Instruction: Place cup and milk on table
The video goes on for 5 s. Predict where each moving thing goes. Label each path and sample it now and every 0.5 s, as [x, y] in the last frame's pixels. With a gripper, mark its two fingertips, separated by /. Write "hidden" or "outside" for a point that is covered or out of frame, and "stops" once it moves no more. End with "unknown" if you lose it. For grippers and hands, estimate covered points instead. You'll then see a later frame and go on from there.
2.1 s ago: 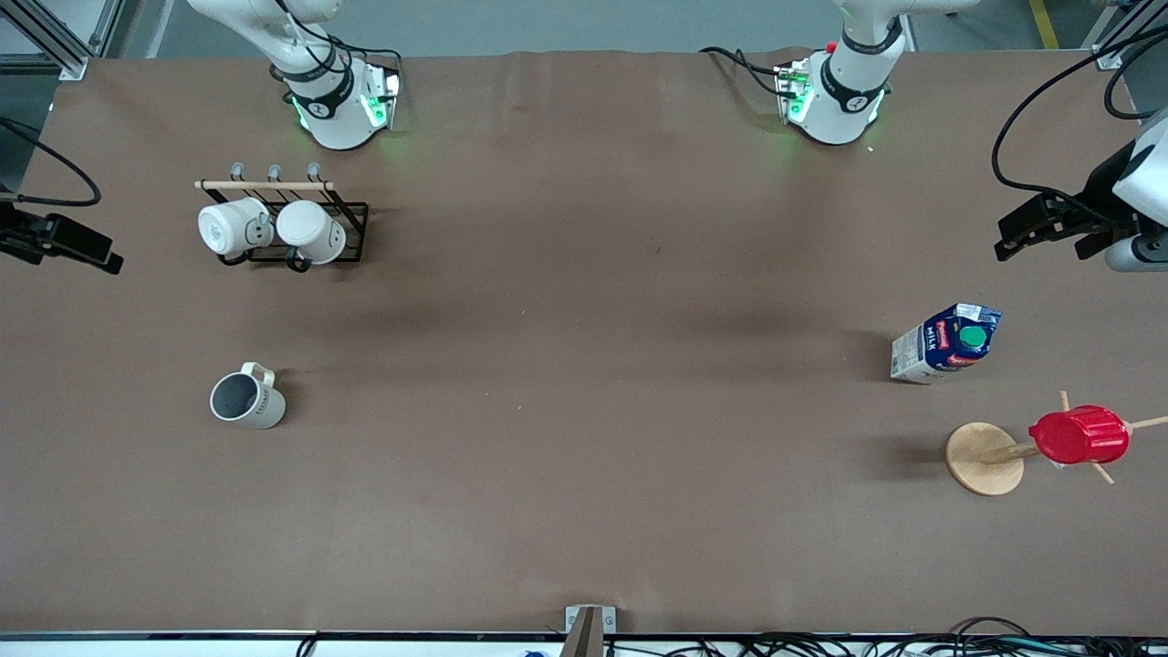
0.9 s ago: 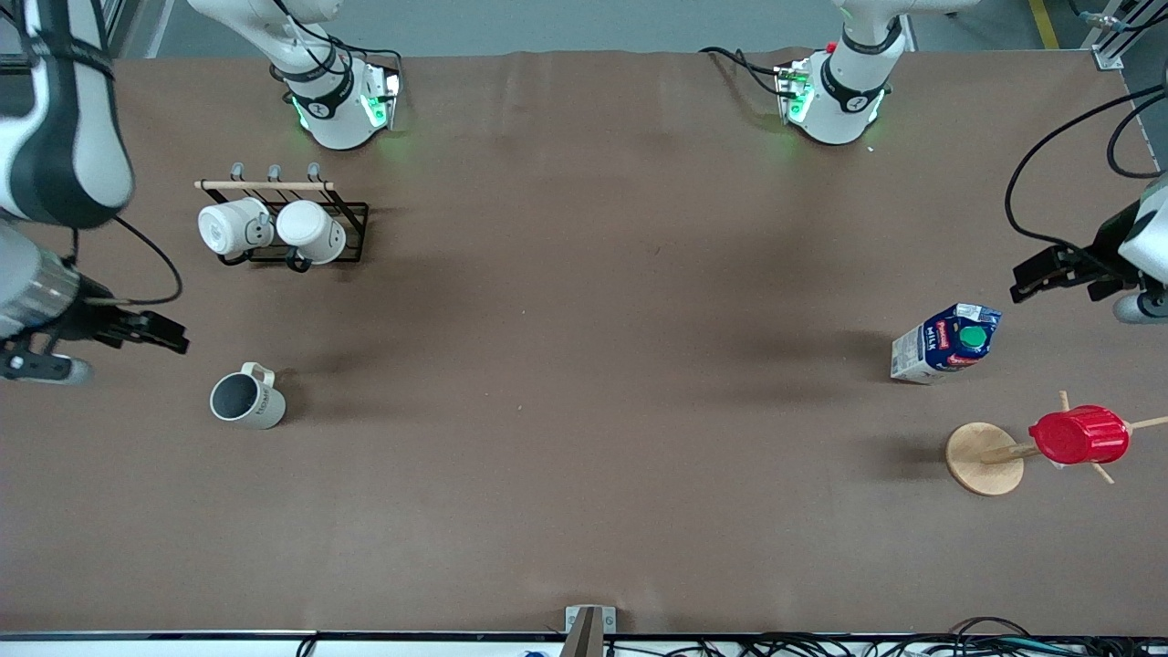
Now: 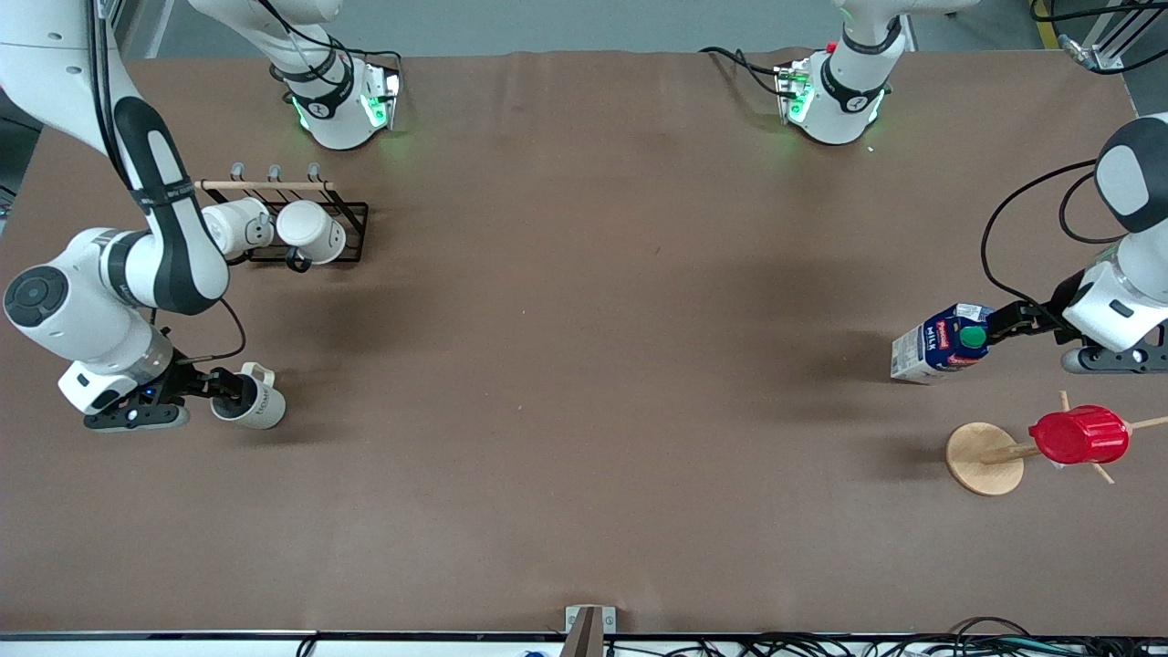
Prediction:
grey-white mug: [248, 396] [248, 396] [252, 398] [308, 389] [439, 382] [536, 371] [568, 353] [573, 343] stops
blue and white milk carton: [944, 345] [944, 345] [944, 345] [944, 345] [944, 345] [944, 345] [947, 349] [946, 356] [894, 362] [818, 353] [748, 340]
robot's left gripper: [992, 340]/[1056, 339] [977, 344]/[1039, 346] [961, 347]/[1021, 351] [950, 347]/[1008, 351] [938, 340]/[993, 345] [942, 340]/[988, 345] [959, 347]/[982, 349] [966, 348]/[990, 351] [911, 362]/[935, 364] [827, 349]/[851, 350] [757, 334]/[780, 335]
robot's right gripper: [182, 405]/[235, 401] [198, 408]/[245, 403] [222, 406]/[228, 406] [261, 401]/[264, 401] [418, 384]/[420, 384] [522, 380]/[524, 380] [547, 354]/[550, 354] [546, 344]/[557, 343] [509, 345]/[558, 347] [266, 337]/[333, 355] [68, 276]/[141, 294]

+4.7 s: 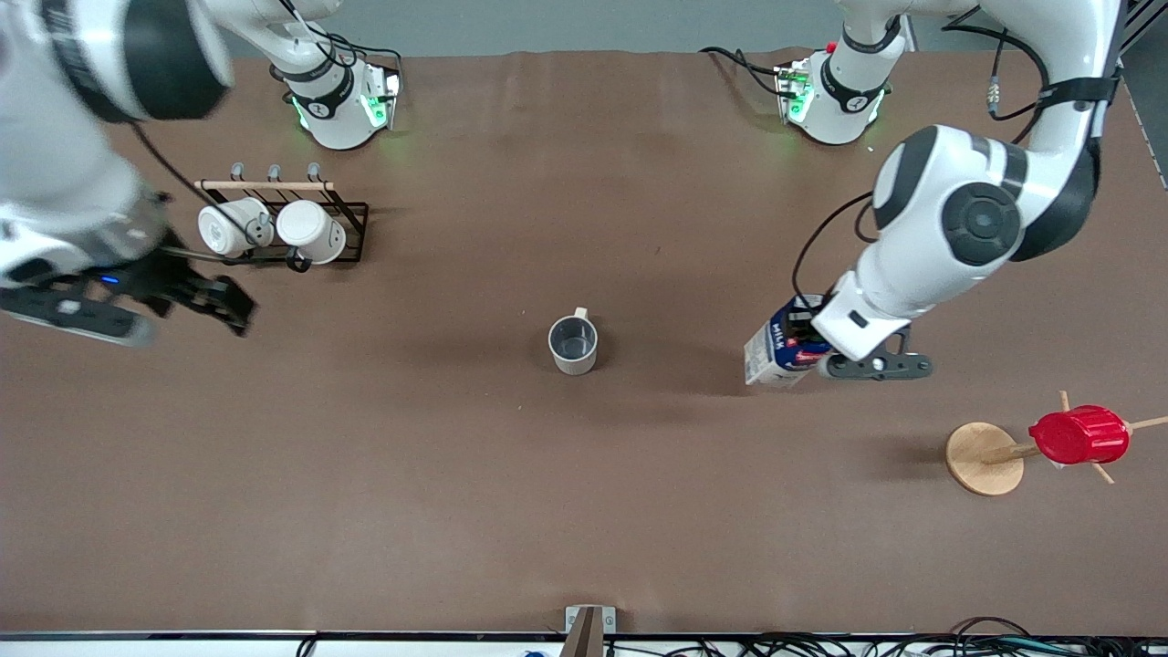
blue and white milk carton: [787, 345] [714, 335] [664, 331] [650, 336] [644, 339] stops
robot's left gripper: [796, 340]/[820, 340] [720, 327]/[743, 329] [660, 322]/[683, 325] [655, 333]/[677, 334] [646, 334]/[668, 335] [639, 338]/[662, 339] [637, 339]/[659, 338] [632, 337]/[655, 337] [616, 337]/[669, 336] [632, 338]/[691, 340] [727, 343]/[794, 346]
robot's right gripper: [169, 312]/[240, 329] [22, 247]/[96, 266] [17, 238]/[93, 255] stops

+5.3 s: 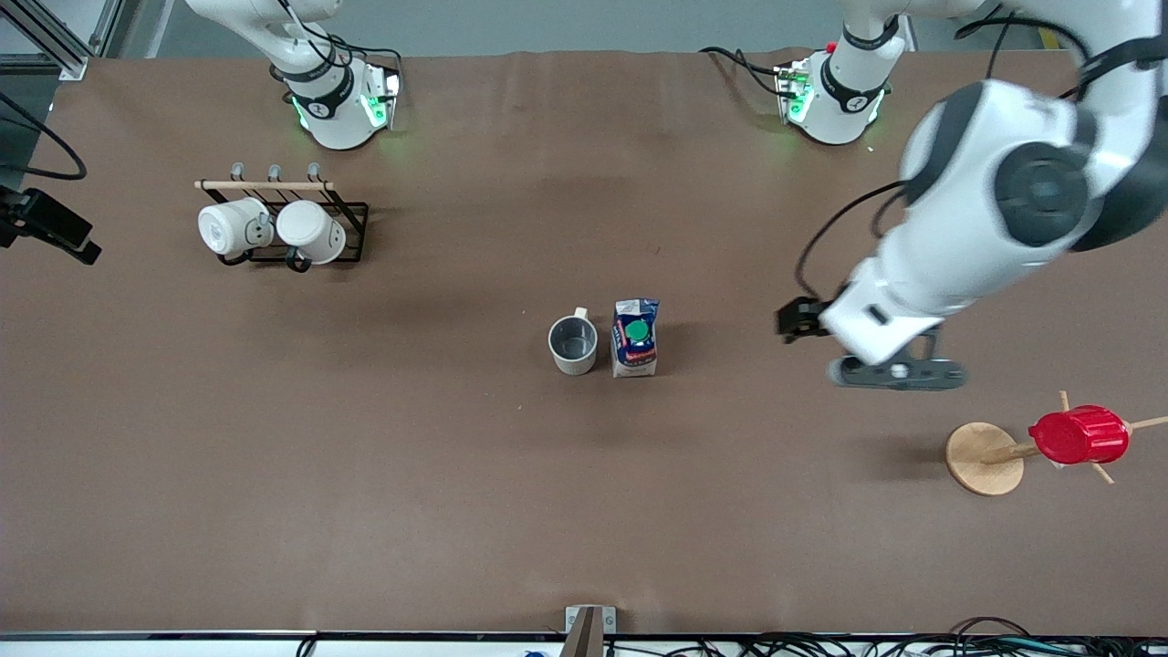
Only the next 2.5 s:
robot's left gripper: [794, 336]/[862, 339] [896, 279]/[970, 277] [952, 238]/[1023, 230] [942, 213]/[1011, 206] [963, 278]/[1032, 269] [973, 285]/[1048, 279]

